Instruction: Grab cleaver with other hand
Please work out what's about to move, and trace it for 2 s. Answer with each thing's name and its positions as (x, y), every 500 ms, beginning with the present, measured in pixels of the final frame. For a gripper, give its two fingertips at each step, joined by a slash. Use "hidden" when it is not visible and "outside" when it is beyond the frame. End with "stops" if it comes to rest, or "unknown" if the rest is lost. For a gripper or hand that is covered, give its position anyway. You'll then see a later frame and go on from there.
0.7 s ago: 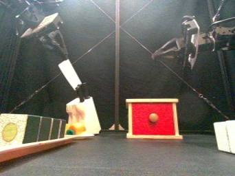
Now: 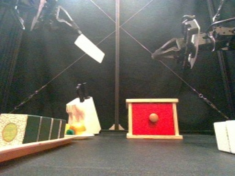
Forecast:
white-bladed toy cleaver: (88, 46) (100, 34) (106, 24) stops
left gripper: (78, 29)/(76, 31) (88, 17)/(86, 20) (92, 8)/(90, 11) stops
right gripper: (152, 55)/(152, 57) (145, 35)/(145, 39) (138, 24)/(137, 37) (127, 23)/(127, 39) (123, 27)/(124, 32)

